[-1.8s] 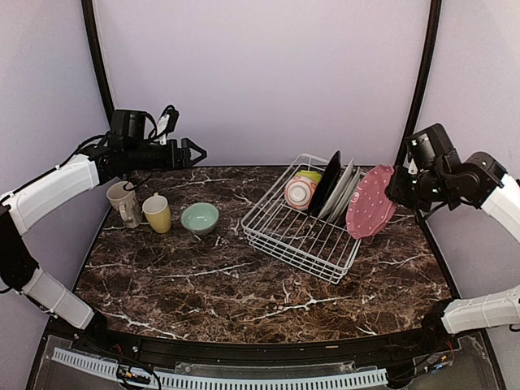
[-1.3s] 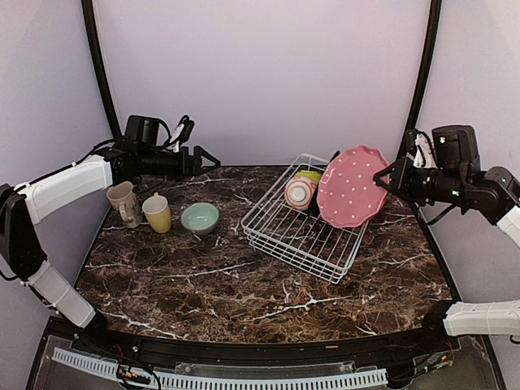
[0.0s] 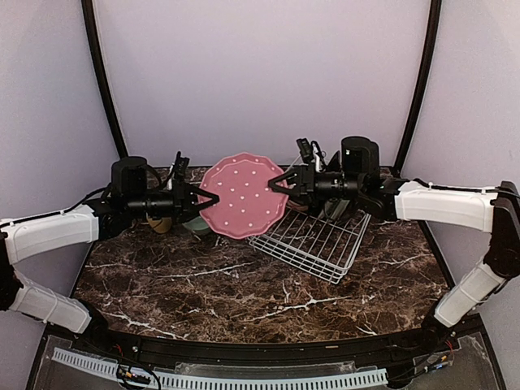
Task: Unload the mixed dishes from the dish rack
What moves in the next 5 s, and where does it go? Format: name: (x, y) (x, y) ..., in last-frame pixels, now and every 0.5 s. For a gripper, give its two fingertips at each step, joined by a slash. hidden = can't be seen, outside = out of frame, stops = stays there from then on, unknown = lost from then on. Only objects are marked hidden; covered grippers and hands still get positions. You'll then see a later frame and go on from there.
pink polka-dot plate: (243, 196) (227, 220) (212, 276) (209, 282) (207, 287) stops
robot's left gripper: (216, 204)/(218, 200) (200, 223)/(202, 220) (185, 274)/(188, 271) (181, 283)/(185, 281) (161, 281)/(176, 275) (150, 205)/(170, 199) (177, 133)/(197, 133) (176, 151)/(197, 154) (178, 152)/(198, 154) (182, 155)/(201, 157) (183, 156)/(202, 157)
robot's right gripper: (268, 185)/(271, 189) (278, 173)/(289, 183) (310, 161)/(328, 165) (312, 163)/(331, 167) (318, 165)/(339, 169) (329, 177)/(356, 182) (356, 183)/(381, 193) (330, 156)/(354, 165) (319, 155)/(345, 160) (319, 150)/(344, 155) (320, 163)/(340, 168)

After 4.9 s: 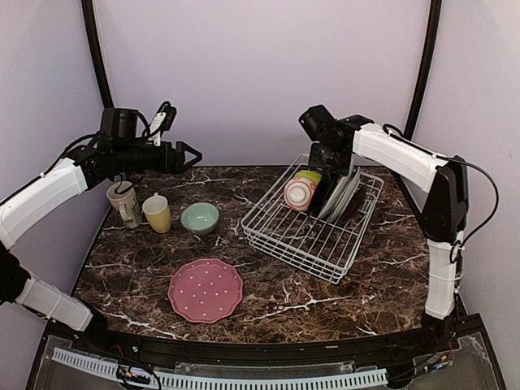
black plate with striped rim and cream centre: (325, 184) (325, 184) (325, 184) (325, 184) (325, 184) (325, 184) (325, 184) (324, 184) (323, 184) (317, 180) (304, 168)
robot's left gripper: (182, 155)/(202, 157) (185, 158)/(204, 159) (201, 166)/(219, 169) (263, 176)/(282, 183) (302, 180)/(316, 186) (317, 182)/(326, 186) (326, 185)/(328, 186) (327, 185)/(329, 186) (325, 182)/(327, 183) (322, 176)/(324, 176) (311, 160)/(313, 160)
robot's right gripper: (319, 164)/(340, 168) (321, 161)/(341, 168) (315, 152)/(342, 158) (354, 133)/(386, 141) (375, 151)/(405, 155) (373, 163)/(404, 165) (373, 166)/(404, 168) (375, 166)/(405, 169) (375, 168)/(404, 172) (370, 170)/(399, 175) (367, 171)/(395, 177)

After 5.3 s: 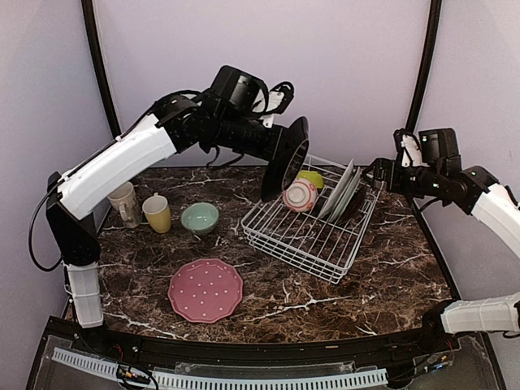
black plate with striped rim and cream centre: (285, 159) (189, 160) (186, 217) (195, 261) (202, 279) (203, 284) stops
robot's left gripper: (289, 147)/(292, 148) (194, 149)/(197, 149) (191, 227)/(193, 229) (216, 259)/(218, 261) (219, 276)/(222, 278) (221, 287)/(231, 297) (224, 286)/(242, 305) (236, 242)/(265, 262) (273, 197)/(297, 204) (314, 186)/(330, 191) (327, 187)/(338, 192)
robot's right gripper: (363, 173)/(391, 179) (355, 175)/(383, 181) (349, 177)/(376, 183) (349, 178)/(375, 184) (348, 180)/(374, 186) (347, 182)/(374, 189) (348, 182)/(375, 188) (354, 181)/(382, 186) (373, 192)/(401, 197) (388, 188)/(415, 195) (387, 190)/(413, 196)

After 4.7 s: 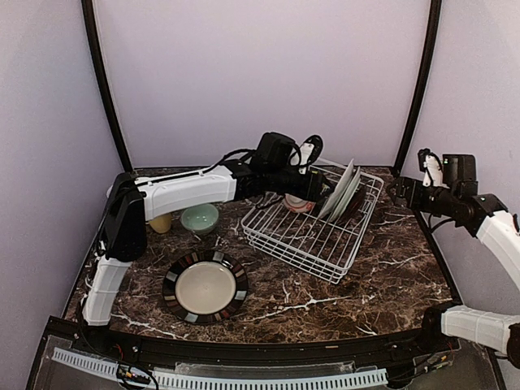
red and teal plate with white underside: (337, 189) (337, 189) (337, 189) (335, 188) (333, 187) (328, 183) (310, 163) (238, 154) (181, 184) (188, 241) (208, 273)
robot's left gripper: (319, 186)/(333, 190) (331, 191)/(340, 196) (336, 197)/(341, 200) (338, 193)/(340, 195) (334, 192)/(336, 193) (332, 187)/(334, 188) (318, 157)/(321, 158) (248, 151)/(251, 153) (183, 190)/(186, 192) (195, 249)/(198, 252) (222, 275)/(224, 277)
robot's right gripper: (387, 189)/(414, 195) (387, 190)/(413, 195) (387, 191)/(413, 197) (388, 191)/(414, 196) (388, 191)/(414, 196) (387, 191)/(413, 197) (382, 194)/(407, 200) (384, 186)/(407, 192) (372, 184)/(392, 191) stops

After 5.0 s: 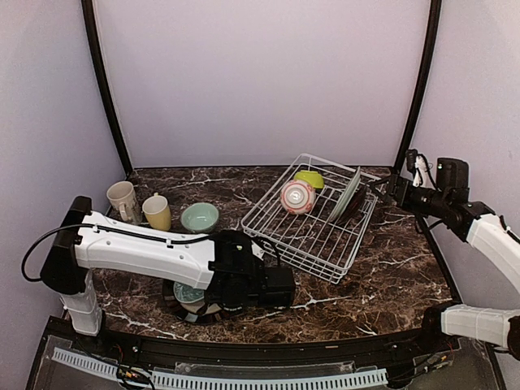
red and teal plate with white underside: (208, 273) (208, 276) (205, 285) stops
pale green plate with flower: (345, 195) (345, 195) (345, 195) (345, 195) (345, 195) (345, 195) (345, 195) (345, 195) (343, 193) (342, 192) (340, 179)
robot's left gripper: (221, 275)/(224, 277) (218, 282)/(223, 286) (209, 298)/(222, 311) (212, 289)/(238, 315) (239, 254)/(268, 276) (299, 199)/(325, 211) (332, 193)/(353, 204) (336, 200)/(347, 208) (345, 200)/(348, 202) (344, 197)/(347, 199) (343, 181)/(346, 183)
robot's right gripper: (371, 185)/(390, 193) (371, 186)/(390, 194) (370, 187)/(390, 195) (370, 189)/(389, 196) (370, 190)/(390, 197) (376, 186)/(399, 193) (378, 186)/(402, 193) stops

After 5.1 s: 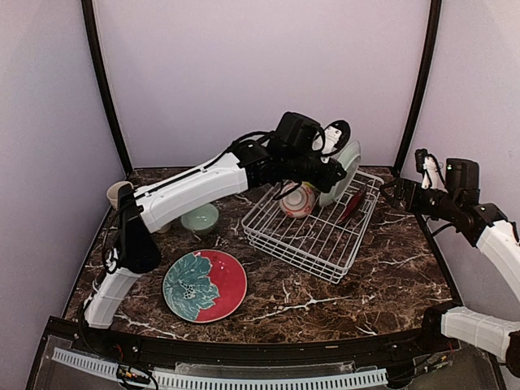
pale green plate with flower: (340, 174) (298, 154) (232, 188) (196, 236) (200, 265) (202, 274) (204, 282) stops
robot's left gripper: (341, 172)/(344, 174) (301, 150)/(305, 153) (225, 188)/(229, 192) (207, 239)/(210, 242) (211, 269)/(214, 272) (214, 288)/(223, 297) (213, 294)/(230, 310) (218, 281)/(242, 302) (226, 188)/(251, 201) (205, 123)/(231, 129) (200, 155)/(223, 168)
robot's right gripper: (381, 188)/(404, 193) (377, 191)/(400, 197) (374, 193)/(396, 199) (373, 192)/(395, 199) (372, 191)/(394, 198) (372, 191)/(394, 198) (373, 191)/(394, 198) (372, 194)/(394, 203) (349, 187)/(374, 200) (345, 193)/(366, 207) (350, 202)/(361, 210)

